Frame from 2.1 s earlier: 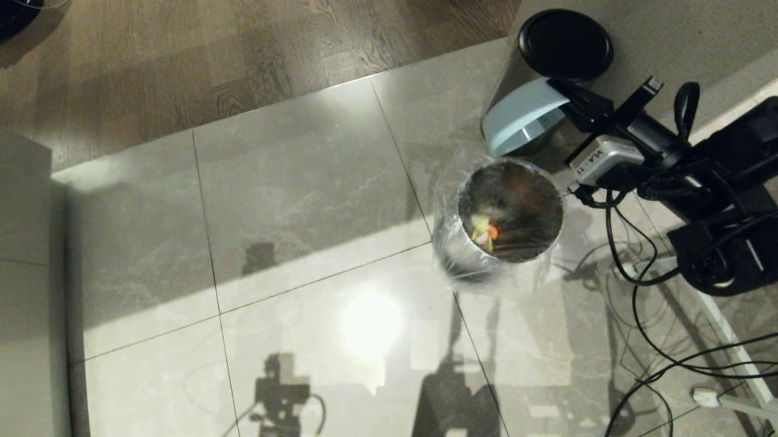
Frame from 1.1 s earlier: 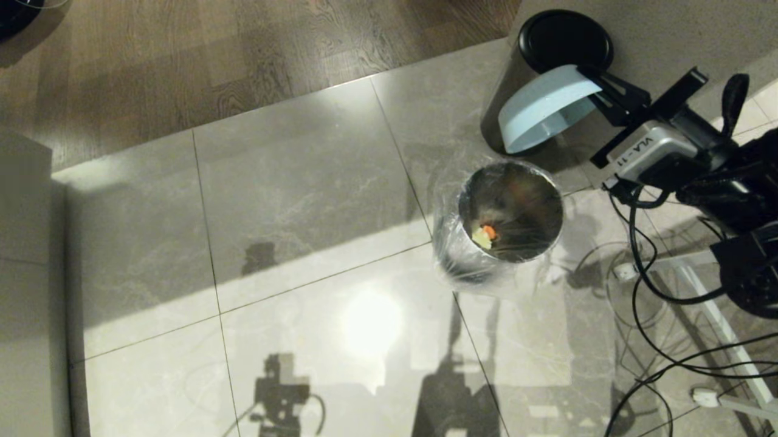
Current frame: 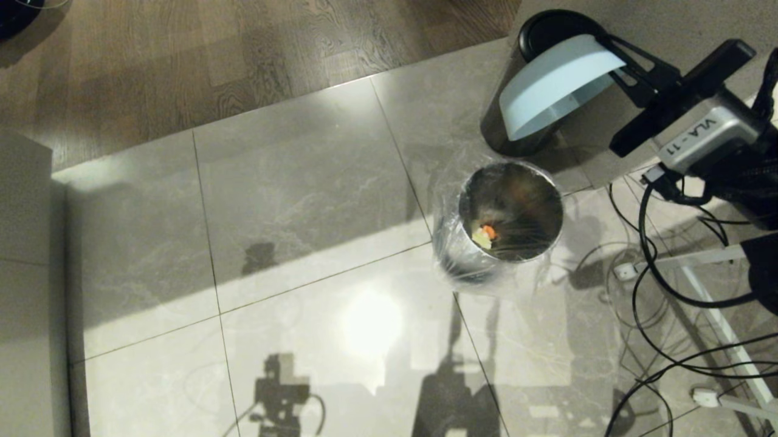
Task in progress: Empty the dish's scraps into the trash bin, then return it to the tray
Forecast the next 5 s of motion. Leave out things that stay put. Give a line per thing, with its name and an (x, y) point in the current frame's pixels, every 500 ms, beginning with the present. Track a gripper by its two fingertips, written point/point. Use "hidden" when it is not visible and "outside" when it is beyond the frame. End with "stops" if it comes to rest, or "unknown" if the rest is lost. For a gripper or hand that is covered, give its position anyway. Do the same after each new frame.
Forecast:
light blue bowl: (562, 87) (581, 33) (583, 35) (587, 85) (589, 129) (585, 179) (604, 290) (651, 394) (681, 418) (709, 436) (748, 436)
robot's right gripper: (595, 42)/(598, 39) outside outside (618, 58)/(622, 56) (630, 112)/(633, 111) (616, 165)/(619, 165) (633, 278)/(635, 278) (679, 386)/(681, 385) outside outside outside

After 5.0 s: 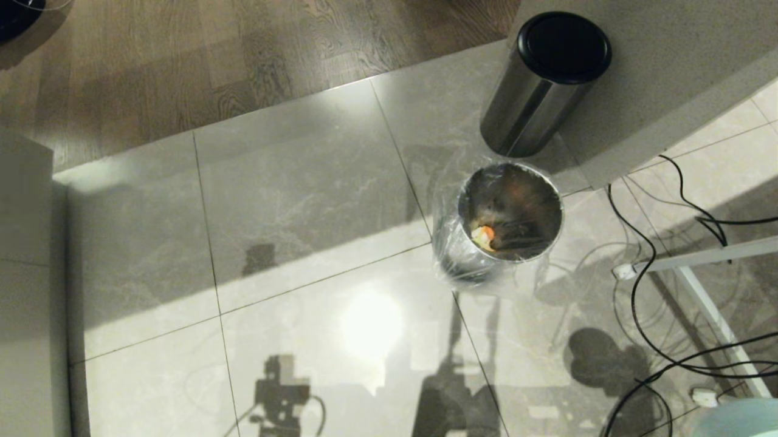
light blue bowl: (748, 436) (765, 436) stops
food scraps: (484, 238) (484, 238) (484, 238) (484, 238) (484, 238) (480, 247) (477, 263) (474, 280) (472, 295) hidden hidden

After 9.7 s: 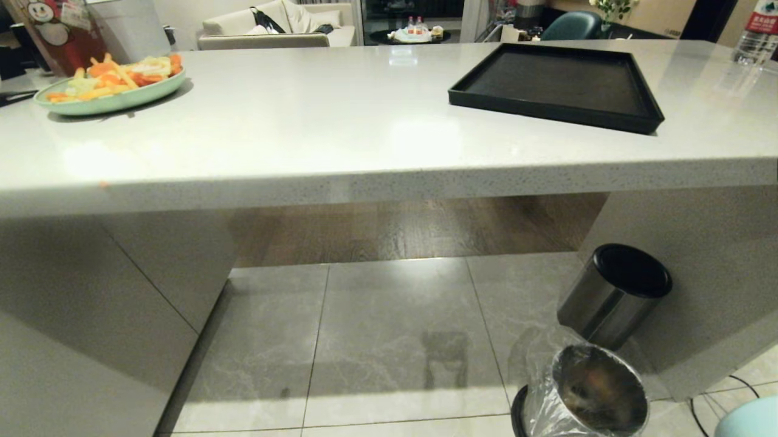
food scraps: hidden hidden hidden hidden (562, 426) (555, 429) (545, 433) hidden hidden hidden hidden

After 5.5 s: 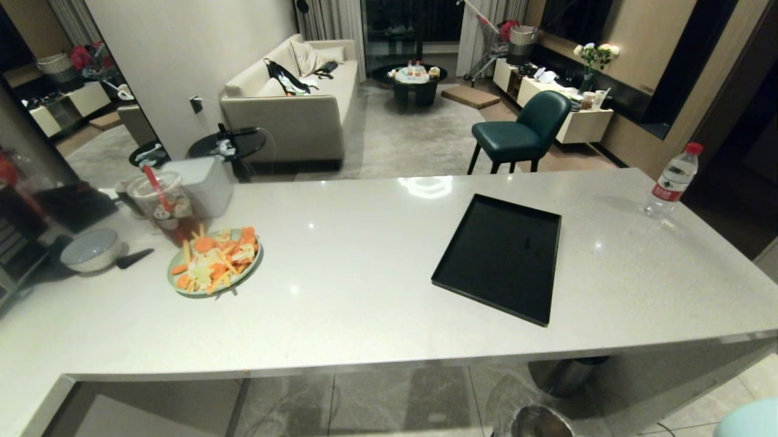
light blue bowl: (767, 436) (767, 436) (767, 436) (751, 430) (706, 330) (631, 255) (571, 245) (534, 244) (515, 262) stops
robot's right gripper: outside outside outside outside (726, 336)/(728, 336) (651, 276)/(653, 278) (588, 271)/(589, 273) (550, 269)/(552, 270) (529, 286)/(530, 287) (523, 284)/(531, 293) (518, 265)/(541, 293)

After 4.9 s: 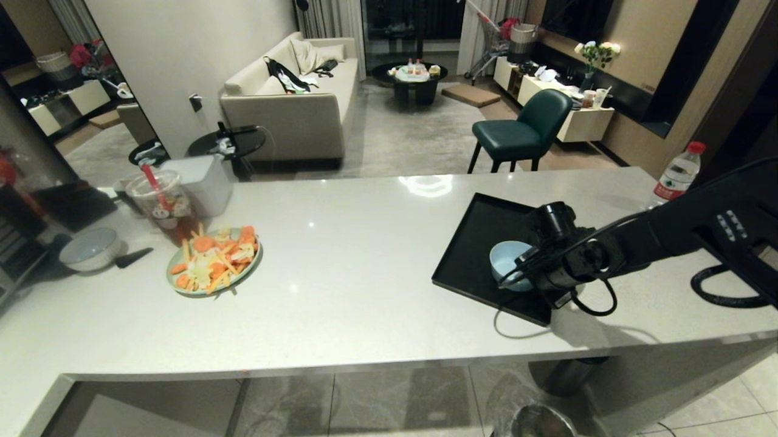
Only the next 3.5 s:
robot's right gripper: (518, 270)/(539, 295) (521, 245)/(555, 275) (569, 243)/(607, 257) (719, 273)/(721, 273) outside outside outside outside

